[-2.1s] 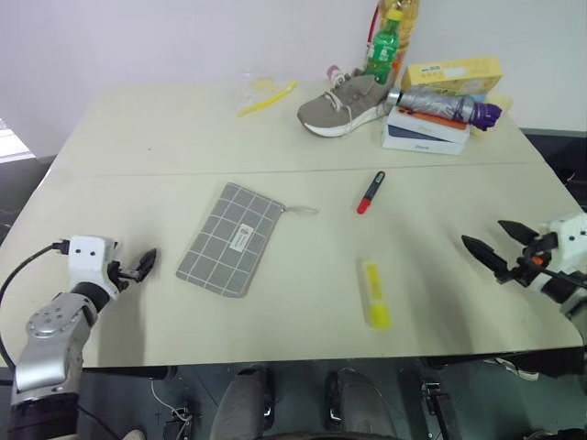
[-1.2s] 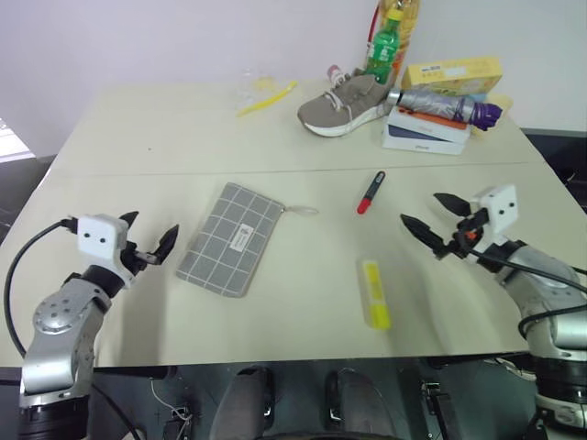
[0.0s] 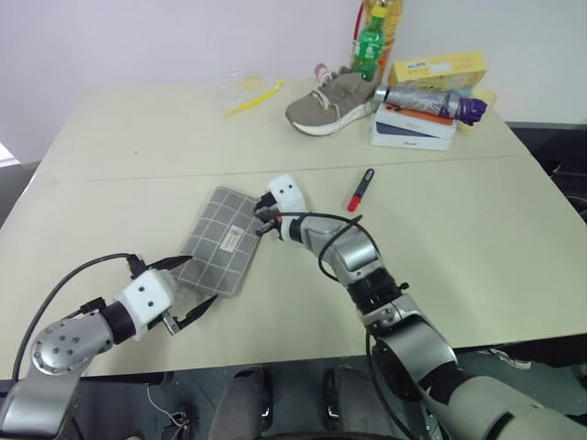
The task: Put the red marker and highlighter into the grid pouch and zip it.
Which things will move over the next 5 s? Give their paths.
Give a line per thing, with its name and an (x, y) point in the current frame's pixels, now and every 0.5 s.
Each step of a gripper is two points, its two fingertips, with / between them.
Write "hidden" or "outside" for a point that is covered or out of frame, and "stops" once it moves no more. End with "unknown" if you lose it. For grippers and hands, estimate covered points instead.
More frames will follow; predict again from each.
gray grid pouch: (221, 241) (220, 243) (219, 245) (219, 244) (219, 242) (217, 235) (236, 230) (258, 227) (260, 226) (267, 223) (288, 214)
left gripper: (194, 257)/(217, 295) (200, 260)/(222, 298) (205, 265)/(227, 302) (210, 268)/(226, 310) (221, 252)/(230, 289) (218, 255)/(217, 266) (229, 251)/(228, 261) (240, 246)/(240, 255) (242, 243)/(242, 252) (249, 240)/(249, 249) (274, 231)/(276, 239)
right gripper: (254, 216)/(258, 205) (253, 216)/(256, 206) (252, 216)/(256, 206) (253, 217)/(257, 206) (253, 217)/(257, 207) (256, 219)/(260, 206) (279, 222)/(287, 200) (310, 225)/(329, 202) (310, 219)/(322, 206) (310, 216)/(316, 212) (308, 226)/(312, 222)

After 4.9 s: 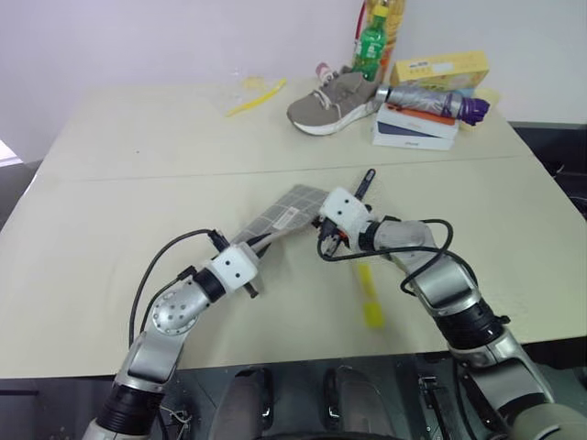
gray grid pouch: (283, 216) (305, 204) (313, 202) (270, 197) (272, 195) (276, 193) (284, 190) (291, 188) (294, 189) (295, 190) (308, 212)
black marker with red cap: (362, 190) (362, 190) (362, 190) (362, 190) (362, 190) (360, 188) (357, 185) (354, 181) (364, 175) (352, 184) (324, 221)
left gripper: (271, 234)/(271, 242) (290, 221)/(292, 229) (297, 218)/(299, 225) (256, 214)/(260, 221) (258, 212)/(261, 218) (259, 211)/(263, 218) (261, 210)/(265, 217) (263, 208)/(268, 216) (264, 209)/(270, 217) (265, 212)/(271, 221) (273, 222)/(274, 231)
right gripper: (312, 223)/(316, 219) (294, 238)/(297, 234) (293, 242)/(296, 236) (327, 214)/(353, 191) (351, 195)/(372, 187) (359, 192)/(367, 188) (361, 191)/(366, 186) (362, 189)/(365, 185) (374, 186)/(378, 181) (363, 193)/(367, 187) (334, 224)/(336, 218)

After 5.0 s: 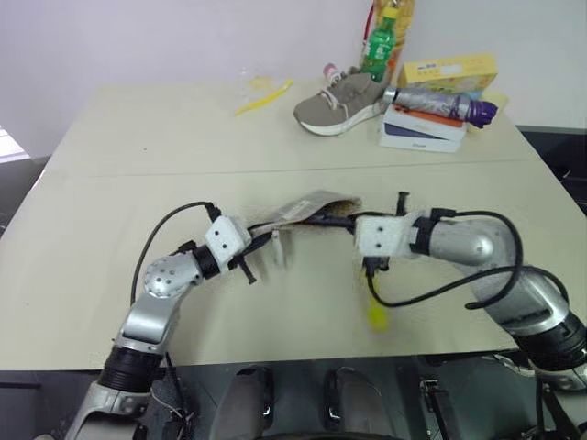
gray grid pouch: (308, 212) (308, 211) (308, 211) (308, 211) (309, 211) (305, 209) (314, 210) (320, 219) (327, 227) (323, 219) (314, 179)
yellow highlighter: (374, 295) (374, 295) (374, 295) (374, 295) (378, 284) (385, 237) (380, 220) (367, 230) (347, 234) (340, 224) hidden
left gripper: (273, 222)/(274, 231) (275, 225)/(277, 234) (277, 228)/(279, 236) (280, 229)/(281, 237) (279, 228)/(281, 236) (274, 224)/(277, 233) (280, 224)/(283, 233) (290, 232)/(290, 242) (295, 237)/(293, 248) (290, 227)/(293, 237) (284, 196)/(290, 201)
right gripper: (334, 224)/(336, 218) (341, 244)/(352, 234) (348, 264)/(368, 249) (358, 286)/(379, 267) (365, 280)/(375, 270) (371, 239)/(376, 229) (365, 224)/(369, 212) (352, 230)/(355, 217) (336, 240)/(341, 221) (322, 234)/(330, 195) (312, 206)/(332, 180)

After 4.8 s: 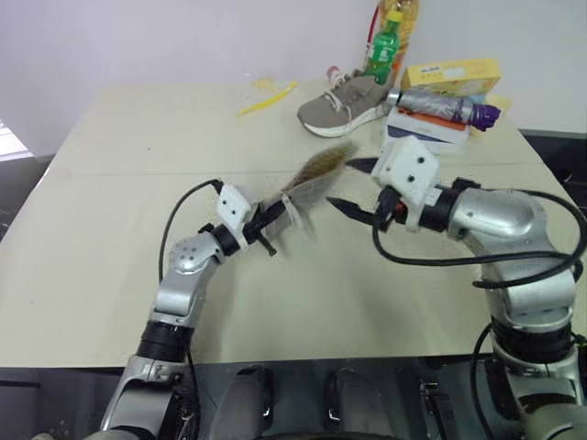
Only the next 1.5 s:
gray grid pouch: (310, 181) (319, 174) (319, 191) (320, 206)
left gripper: (280, 198)/(285, 203) (291, 193)/(296, 198) (287, 204)/(293, 209) (268, 214)/(282, 226)
right gripper: (326, 198)/(345, 162) (293, 219)/(314, 205) (355, 202)/(366, 194) (389, 210)/(400, 198)

